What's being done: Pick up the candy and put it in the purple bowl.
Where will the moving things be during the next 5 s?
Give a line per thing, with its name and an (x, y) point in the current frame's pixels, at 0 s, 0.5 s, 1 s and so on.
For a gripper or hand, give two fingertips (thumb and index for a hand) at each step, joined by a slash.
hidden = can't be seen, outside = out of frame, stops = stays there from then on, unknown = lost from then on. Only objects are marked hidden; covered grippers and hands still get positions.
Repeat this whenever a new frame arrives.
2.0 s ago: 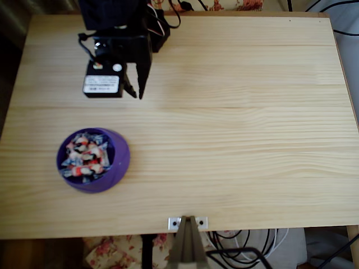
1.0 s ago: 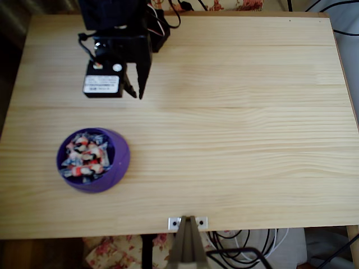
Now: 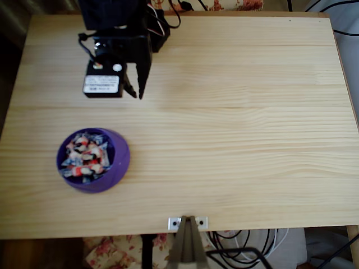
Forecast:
wrapped candy: hidden hidden hidden hidden hidden (357, 59) (305, 146) (312, 149) (314, 150) (314, 150) (208, 108)
human hand: outside outside outside outside outside (358, 57)/(356, 53) (325, 139)/(296, 135) outside outside (311, 171)/(301, 158) (217, 158)/(194, 151)
gripper: (141, 99)/(140, 99) (141, 99)/(140, 99) (141, 99)/(140, 99) (141, 99)/(140, 99) (141, 99)/(140, 99) (141, 99)/(140, 99) (141, 99)/(140, 99) (141, 99)/(140, 99) (141, 99)/(140, 99) (128, 99)/(127, 98) (128, 99)/(127, 98)

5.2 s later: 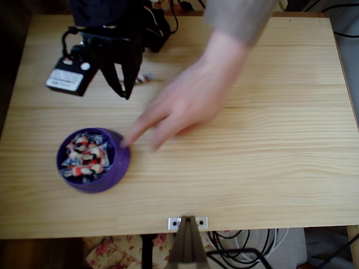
wrapped candy: (137, 81) (136, 84) (135, 87) stops
purple bowl of candies: (93, 160) (144, 131) (196, 101) (217, 63) (221, 63) stops
human hand: (154, 149)/(123, 146) (193, 116)/(172, 116) (232, 83)/(222, 86) (248, 42)/(240, 48) outside outside outside outside outside outside outside
gripper: (128, 99)/(127, 98) (128, 99)/(127, 98) (128, 99)/(127, 98) (128, 99)/(127, 98) (128, 99)/(127, 98) (128, 99)/(127, 98) (142, 98)/(141, 98) (143, 98)/(142, 98) (145, 101)/(144, 101) (148, 100)/(148, 100) (149, 104)/(149, 104)

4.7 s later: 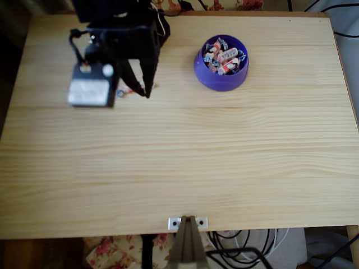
wrapped candy: (135, 87) (135, 87) (135, 87) (135, 87) (135, 87) (135, 87) (135, 87) (135, 87) (134, 90) (121, 92) (155, 66)
gripper: (147, 98)/(147, 98) (137, 106)/(137, 106) (121, 92)/(121, 92) (123, 68)/(122, 67) (127, 73)/(126, 66) (135, 87)/(134, 75) (135, 89)/(134, 80) (133, 93)/(133, 85) (132, 94)/(131, 89) (121, 97)/(119, 92) (157, 74)/(152, 73)

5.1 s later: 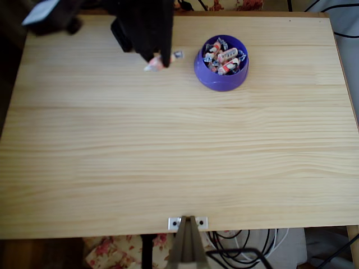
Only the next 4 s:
wrapped candy: (162, 61) (201, 32) (231, 13) (226, 32) (232, 41) (239, 50) (242, 55) stops
gripper: (166, 69)/(161, 69) (218, 31)/(212, 36) (233, 18)/(229, 23) (229, 33)/(224, 38) (226, 30)/(208, 47) (198, 67)/(198, 67) (123, 107)/(123, 107) (133, 100)/(133, 100) (134, 101)/(134, 101)

